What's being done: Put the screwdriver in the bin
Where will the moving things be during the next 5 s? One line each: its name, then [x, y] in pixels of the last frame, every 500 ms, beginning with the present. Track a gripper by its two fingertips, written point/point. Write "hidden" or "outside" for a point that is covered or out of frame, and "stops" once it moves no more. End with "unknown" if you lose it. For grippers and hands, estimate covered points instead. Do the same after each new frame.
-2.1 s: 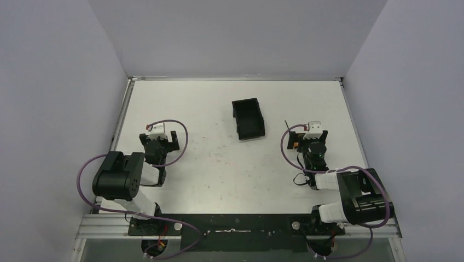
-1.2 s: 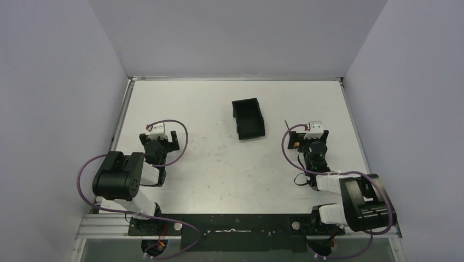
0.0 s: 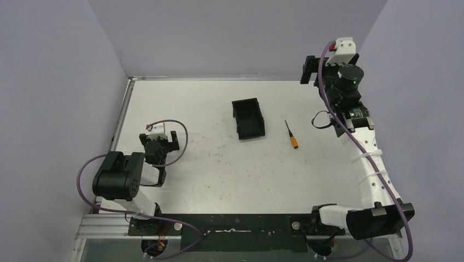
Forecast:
orange-handled screwdriver: [291, 135] [291, 135] [291, 135] [291, 135] [291, 135] [292, 130] [299, 103] [299, 85] [276, 88] [252, 97] [251, 106]
right gripper: [304, 83]/[344, 82] [299, 85]/[337, 84] [287, 105]/[318, 105] [283, 134]/[306, 133] [287, 139]/[301, 137] [291, 134]/[297, 133] [297, 108]/[304, 107] [296, 91]/[303, 90] [273, 94]/[280, 93] [250, 103]/[256, 102] [249, 112]/[256, 110]

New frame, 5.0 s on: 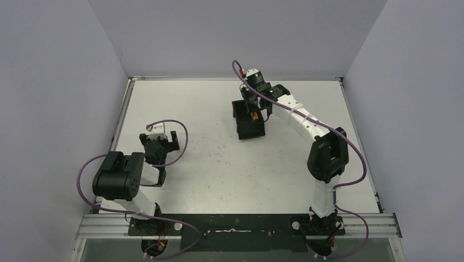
orange-handled screwdriver: [251, 106] [249, 116] [249, 120] stops
right gripper: [249, 112]/[256, 111] [248, 121]/[254, 119] [247, 125]/[254, 122] [242, 125]/[259, 120] [238, 115]/[260, 110] [236, 100]/[263, 96] [245, 88]/[277, 85] [271, 84]/[303, 82] [304, 88]/[337, 87] [311, 85]/[345, 86] [310, 86]/[343, 86]

